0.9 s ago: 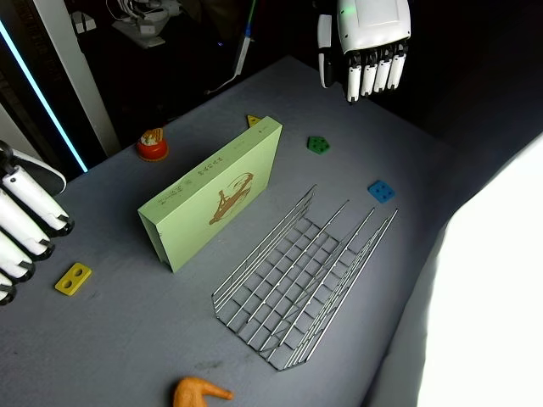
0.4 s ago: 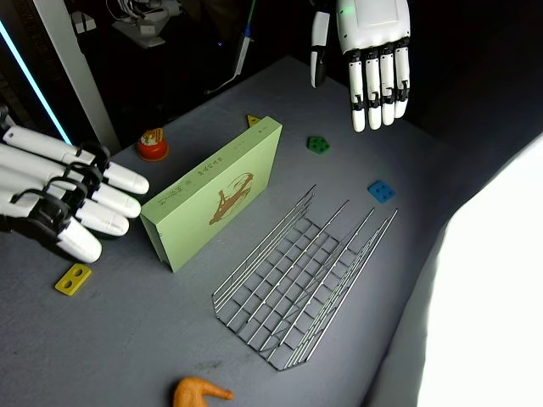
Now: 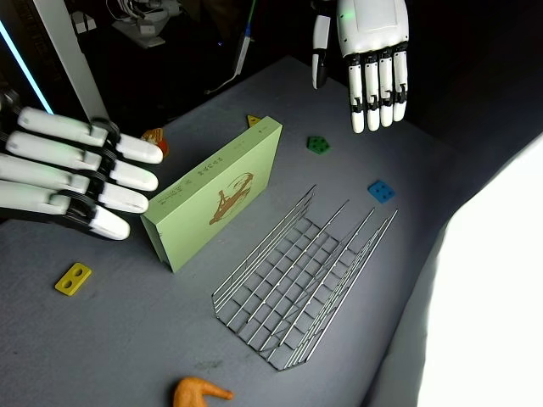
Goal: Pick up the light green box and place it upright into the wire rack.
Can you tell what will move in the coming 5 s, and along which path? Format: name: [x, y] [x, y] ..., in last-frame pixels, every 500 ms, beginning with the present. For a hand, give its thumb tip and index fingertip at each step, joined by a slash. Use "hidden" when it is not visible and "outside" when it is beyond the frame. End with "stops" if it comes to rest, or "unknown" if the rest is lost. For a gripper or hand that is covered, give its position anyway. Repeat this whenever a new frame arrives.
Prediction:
light green box: [213, 193] [213, 193] [213, 193] [213, 193] [213, 194] [212, 194] [212, 195] [211, 185] [209, 173] [225, 159] [253, 171]
left robot hand: [72, 153]/[161, 155] [105, 153]/[203, 152] [160, 161]/[250, 163] [180, 164]/[263, 166] [191, 166]/[262, 167] [196, 166]/[253, 166] [201, 167]/[243, 166] [199, 155]/[240, 154] [195, 140]/[238, 140] [210, 114]/[264, 114] [240, 122]/[299, 121]
right robot hand: [316, 88]/[358, 132] [314, 89]/[354, 133] [306, 89]/[343, 134] [304, 89]/[346, 134] [302, 90]/[344, 135] [300, 90]/[340, 136] [298, 91]/[336, 138] stops

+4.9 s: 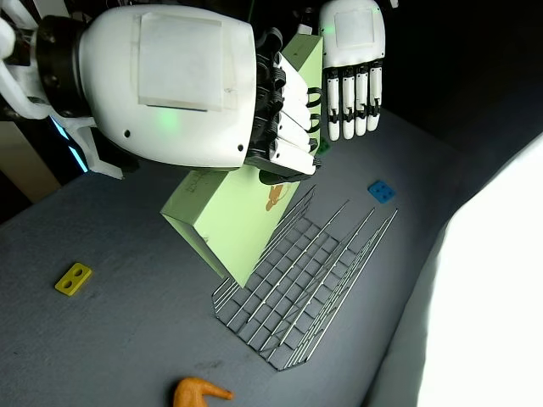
light green box: [251, 165] [261, 196] [266, 212] [270, 227] [272, 238] [274, 247] [277, 252] stops
left robot hand: [238, 114]/[296, 113] [250, 153]/[310, 153] [256, 172]/[311, 176] [262, 191]/[312, 199] [264, 203]/[313, 213] [266, 213]/[315, 224] [266, 217]/[328, 233] [267, 213]/[359, 228] [254, 207]/[368, 222] [202, 173]/[258, 211] [154, 154]/[148, 202]
right robot hand: [294, 93]/[333, 140] [296, 93]/[334, 139] [297, 94]/[334, 139] [298, 94]/[334, 140] [298, 94]/[334, 140] [297, 94]/[334, 140] [298, 94]/[333, 140] [298, 94]/[333, 140] [298, 95]/[333, 141] [300, 96]/[329, 126] [305, 98]/[328, 111]

